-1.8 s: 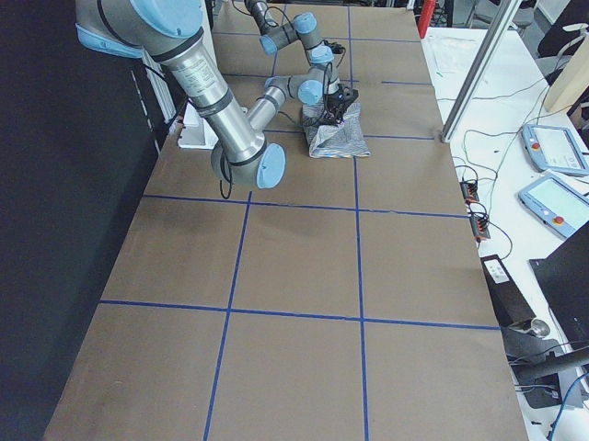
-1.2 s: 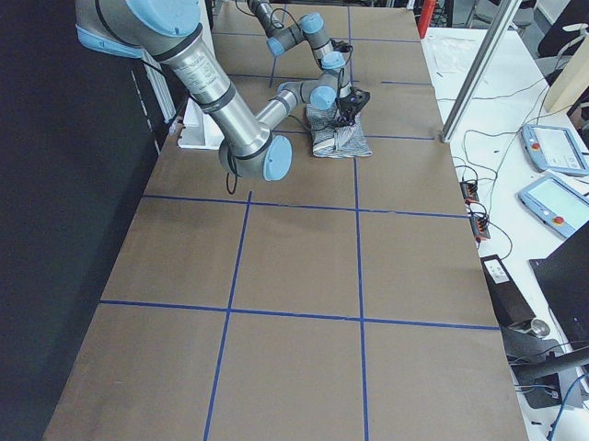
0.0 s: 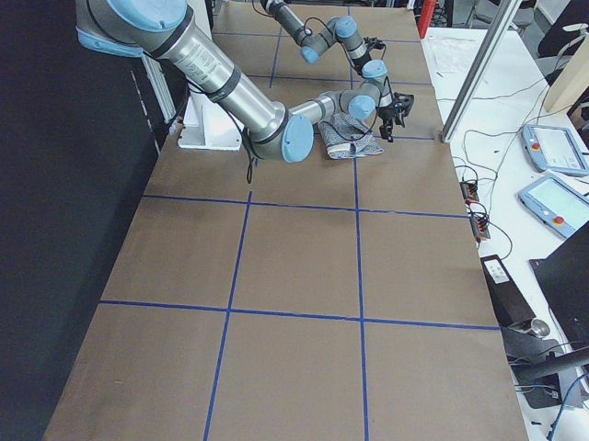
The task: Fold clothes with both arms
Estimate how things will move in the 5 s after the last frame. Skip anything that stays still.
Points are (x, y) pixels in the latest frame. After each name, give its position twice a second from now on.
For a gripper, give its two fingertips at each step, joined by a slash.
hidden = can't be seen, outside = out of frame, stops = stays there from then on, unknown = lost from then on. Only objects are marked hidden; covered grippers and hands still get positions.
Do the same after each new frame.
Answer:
robot's left gripper: (369, 85)/(380, 89) (365, 88)/(376, 92) (370, 79)/(381, 84) (382, 54)/(391, 59) (383, 48)/(393, 53) (383, 48)/(392, 53) (383, 48)/(392, 53) (383, 48)/(392, 53) (384, 46)/(393, 50) (376, 63)/(384, 68) (366, 89)/(373, 95)
robot's right gripper: (399, 126)/(393, 142) (385, 124)/(382, 138) (363, 126)/(362, 137) (359, 129)/(360, 139) (362, 128)/(364, 138) (360, 133)/(363, 142) (359, 136)/(362, 144) (364, 142)/(370, 150) (386, 154)/(395, 160) (404, 150)/(413, 160) (406, 146)/(414, 163)

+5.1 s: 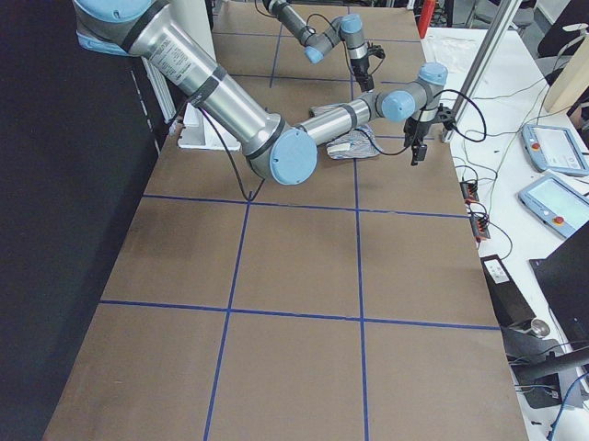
robot's left gripper: (364, 93)/(371, 98) (361, 103)/(364, 106) (359, 102)/(363, 105) (359, 101)/(362, 105) (359, 102)/(361, 105) (359, 104)/(359, 104) (362, 101)/(362, 101) (366, 97)/(366, 97) (359, 97)/(365, 103) (350, 101)/(359, 108) (351, 103)/(357, 108)

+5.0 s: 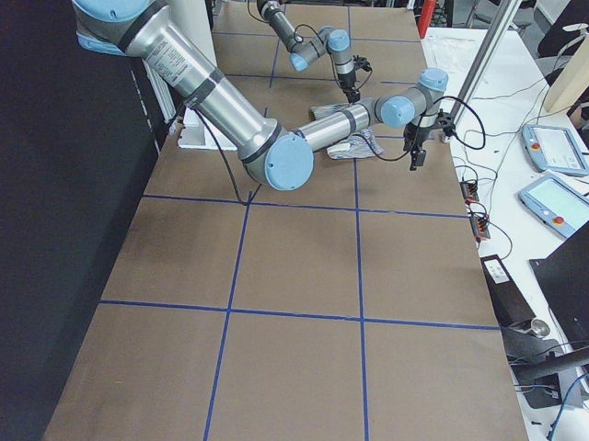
robot's left gripper: (351, 103)/(357, 108) (352, 105)/(356, 108) (355, 105)/(355, 106) (361, 98)/(361, 98) (363, 95)/(365, 96) (367, 72)/(375, 81) (370, 33)/(372, 43) outside/(359, 6) outside outside outside
robot's right gripper: (406, 152)/(412, 170) (405, 153)/(411, 171) (405, 154)/(411, 172) (405, 155)/(411, 173) (404, 156)/(410, 175) (402, 164)/(407, 184) (398, 199)/(403, 225) (367, 253)/(374, 284) (317, 272)/(320, 306) (316, 272)/(321, 305) (311, 279)/(311, 312)

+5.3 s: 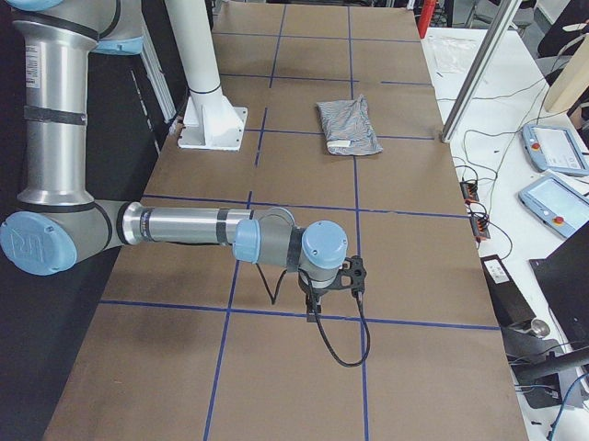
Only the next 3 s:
robot's right gripper: (311, 279)/(311, 313) (312, 282)/(311, 315) (314, 280)/(314, 314) (320, 276)/(321, 310) (330, 271)/(330, 305) (334, 271)/(334, 304) (335, 270)/(335, 304)

